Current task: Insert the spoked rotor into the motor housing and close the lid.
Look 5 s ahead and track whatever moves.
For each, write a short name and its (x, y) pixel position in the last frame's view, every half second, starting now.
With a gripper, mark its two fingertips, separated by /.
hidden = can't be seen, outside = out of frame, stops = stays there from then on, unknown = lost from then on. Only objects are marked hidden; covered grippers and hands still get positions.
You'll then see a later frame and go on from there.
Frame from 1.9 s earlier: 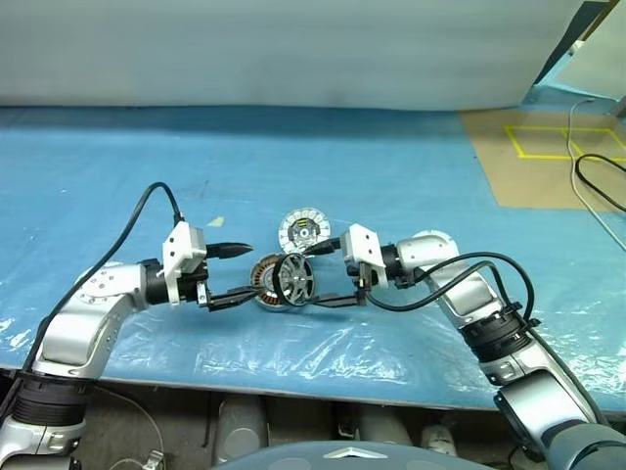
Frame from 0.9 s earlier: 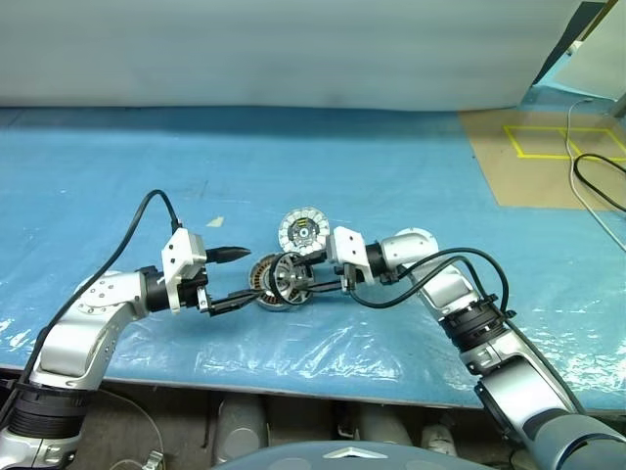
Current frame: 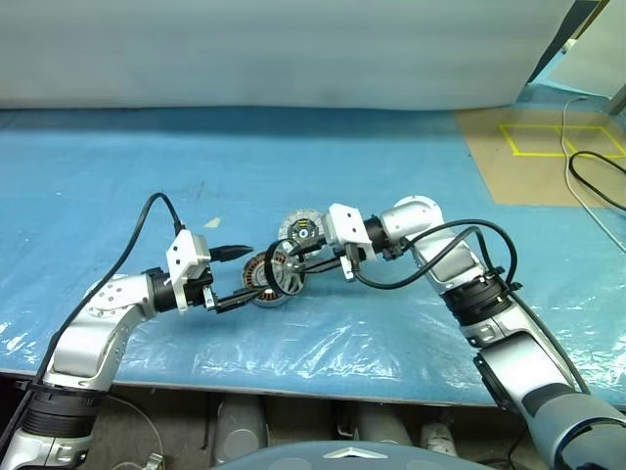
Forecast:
spoked rotor: (285, 267) (273, 265) (274, 266) (274, 270) (274, 272) (278, 269) (280, 272) (276, 271) (273, 270) (267, 269) (266, 274)
left gripper: (254, 249)/(267, 288) (243, 245)/(256, 283) (246, 240)/(260, 278) (222, 262)/(237, 302) (212, 279)/(234, 315) (217, 263)/(239, 299) stops
right gripper: (289, 254)/(294, 272) (276, 253)/(281, 268) (277, 254)/(281, 269) (277, 258)/(282, 274) (276, 258)/(281, 275) (280, 255)/(285, 271) (279, 258)/(284, 275) (277, 258)/(283, 274) (275, 257)/(282, 273) (274, 256)/(290, 279) (265, 228)/(276, 256)

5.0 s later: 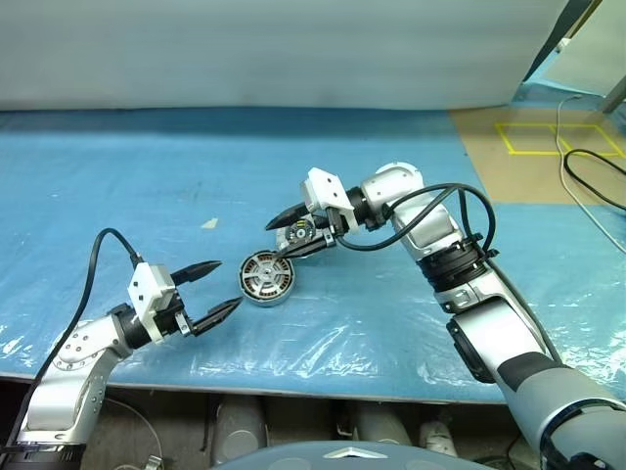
left gripper: (222, 262)/(243, 298) (228, 237)/(248, 273) (229, 248)/(248, 284) (230, 258)/(248, 294) (222, 268)/(242, 302) (219, 265)/(241, 296) (223, 257)/(245, 290) (225, 255)/(248, 286) (225, 255)/(248, 286) (226, 252)/(250, 284) (229, 250)/(252, 282)
right gripper: (265, 228)/(276, 256) (329, 221)/(328, 237) (304, 236)/(303, 247) (279, 251)/(278, 257) (267, 259)/(266, 263) (266, 262)/(266, 267) (267, 267)/(268, 271) (263, 268)/(264, 273) (251, 275)/(252, 280) (253, 276)/(254, 280) (260, 267)/(261, 271)

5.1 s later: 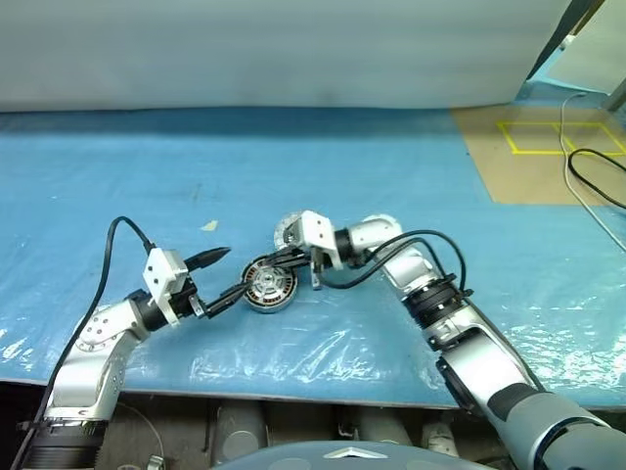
round silver lid: (298, 235) (297, 235) (296, 235) (298, 234) (295, 234) (306, 241) (291, 233) (290, 232) (288, 232) (281, 236) (273, 241)
left gripper: (231, 249)/(253, 281) (239, 232)/(255, 267) (248, 242)/(262, 280) (239, 258)/(254, 297) (233, 266)/(251, 305) (237, 261)/(256, 298) (239, 256)/(257, 292) stops
right gripper: (265, 258)/(266, 262) (325, 256)/(325, 259) (324, 255)/(327, 292) (279, 269)/(305, 306) (281, 273)/(309, 305) (291, 274)/(312, 293) (315, 260)/(319, 265) (299, 271)/(309, 276) (271, 273)/(299, 280) (280, 276)/(297, 282) (289, 279)/(296, 284)

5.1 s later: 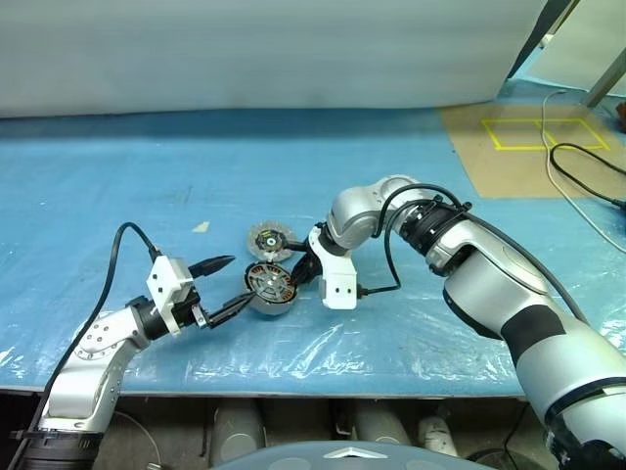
spoked rotor: (271, 283) (283, 273) (282, 284) (282, 291) (286, 290) (290, 290) (290, 290) (292, 290) (295, 290) stops
motor housing with copper coils: (271, 288) (283, 280) (282, 287) (282, 293) (286, 292) (290, 292) (290, 292) (292, 292) (295, 292) stops
round silver lid: (272, 242) (277, 238) (277, 237) (277, 236) (282, 237) (287, 236) (287, 236) (289, 236) (292, 236) (297, 235) (302, 250)
left gripper: (236, 257)/(256, 292) (237, 253)/(259, 287) (238, 252)/(259, 285) (239, 250)/(260, 284) (237, 239)/(257, 272) (232, 227)/(253, 257) (231, 229)/(250, 251) (240, 226)/(246, 232) (268, 225)/(269, 228) (289, 230)/(290, 233) (302, 240)/(302, 244)
right gripper: (291, 280)/(295, 285) (301, 269)/(306, 272) (300, 270)/(313, 272) (296, 253)/(313, 260) (309, 240)/(317, 251) (327, 241)/(323, 253) (323, 254)/(323, 257) (327, 256)/(327, 259) (329, 267)/(329, 270) (336, 279)/(336, 282) (341, 281)/(341, 284)

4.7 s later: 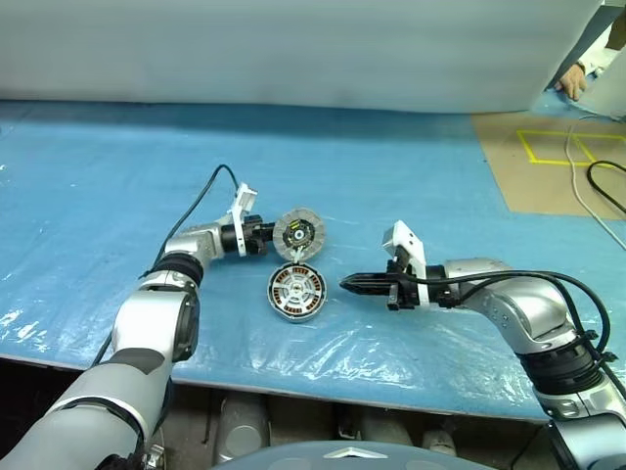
round silver lid: (299, 235) (303, 259) (307, 284) (305, 289) (301, 289) (301, 287) (301, 288) stops
left gripper: (296, 229)/(296, 233) (306, 247)/(305, 251) (315, 265)/(314, 269) (311, 272)/(310, 276) (289, 280)/(288, 284) (268, 283)/(268, 287) (257, 290)/(258, 293) (253, 299)/(254, 302) (249, 308)/(250, 311) (253, 308)/(254, 311) (254, 299)/(255, 302)
right gripper: (339, 282)/(339, 285) (343, 281)/(343, 284) (346, 280)/(346, 283) (341, 272)/(341, 275) (328, 264)/(329, 273) (312, 261)/(315, 294) (302, 263)/(306, 299) (297, 267)/(300, 292) (292, 271)/(294, 286) (297, 267)/(298, 274) (296, 267)/(301, 306)

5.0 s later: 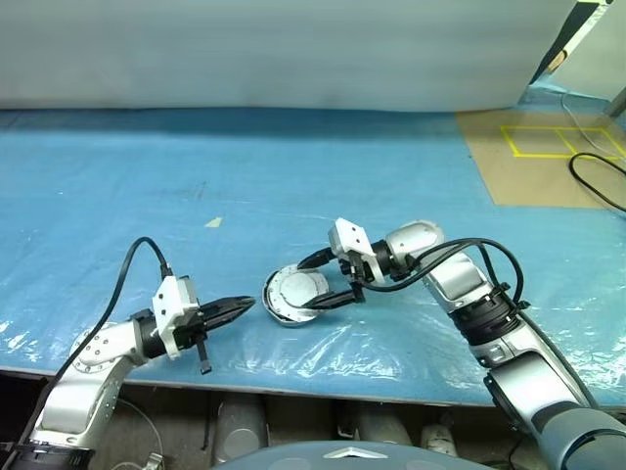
left gripper: (254, 299)/(255, 302) (255, 295)/(256, 298) (254, 297)/(255, 300) (255, 298)/(256, 301) (257, 295)/(258, 297) (258, 293)/(259, 296) (259, 292)/(260, 295) (260, 293)/(260, 296) (271, 288)/(272, 291) (283, 286)/(283, 289) (280, 290)/(280, 294)
right gripper: (296, 267)/(301, 306) (294, 271)/(299, 309) (293, 271)/(298, 309) (290, 271)/(295, 308) stops

